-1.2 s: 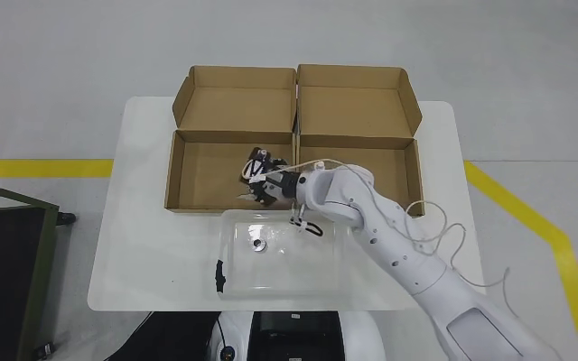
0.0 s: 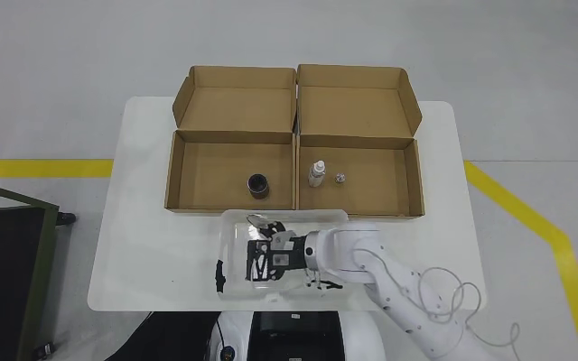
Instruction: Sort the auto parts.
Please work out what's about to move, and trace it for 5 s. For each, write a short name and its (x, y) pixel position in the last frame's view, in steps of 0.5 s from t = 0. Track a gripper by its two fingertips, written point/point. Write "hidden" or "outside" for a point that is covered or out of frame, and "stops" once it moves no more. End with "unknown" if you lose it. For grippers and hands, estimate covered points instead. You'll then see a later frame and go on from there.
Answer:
silver metal bushing: hidden hidden hidden hidden (251, 243) (253, 227) (279, 200) (305, 173) (317, 158) (307, 163) (298, 169)
robot's right gripper: (249, 282)/(251, 219) (252, 271)/(255, 223) (252, 260)/(254, 230) (252, 254)/(253, 237) (242, 256)/(243, 236) (243, 235)/(246, 213) (260, 211)/(265, 187) (290, 184)/(299, 157) (321, 164)/(334, 134) (317, 165)/(329, 135) (276, 189)/(282, 164)

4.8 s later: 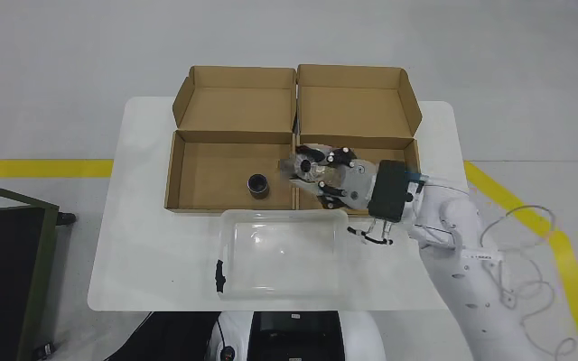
silver metal bushing: (302, 166) (292, 172) (283, 179) (274, 185) hidden hidden hidden hidden (275, 187) stops
robot's right gripper: (289, 179)/(297, 152) (271, 193)/(277, 172) (267, 194)/(273, 177) (265, 192)/(272, 177) (269, 190)/(275, 175) (269, 191)/(275, 176) (268, 193)/(276, 174) (260, 189)/(270, 164) (266, 185)/(291, 137) (312, 186)/(359, 133) (362, 204)/(420, 161)

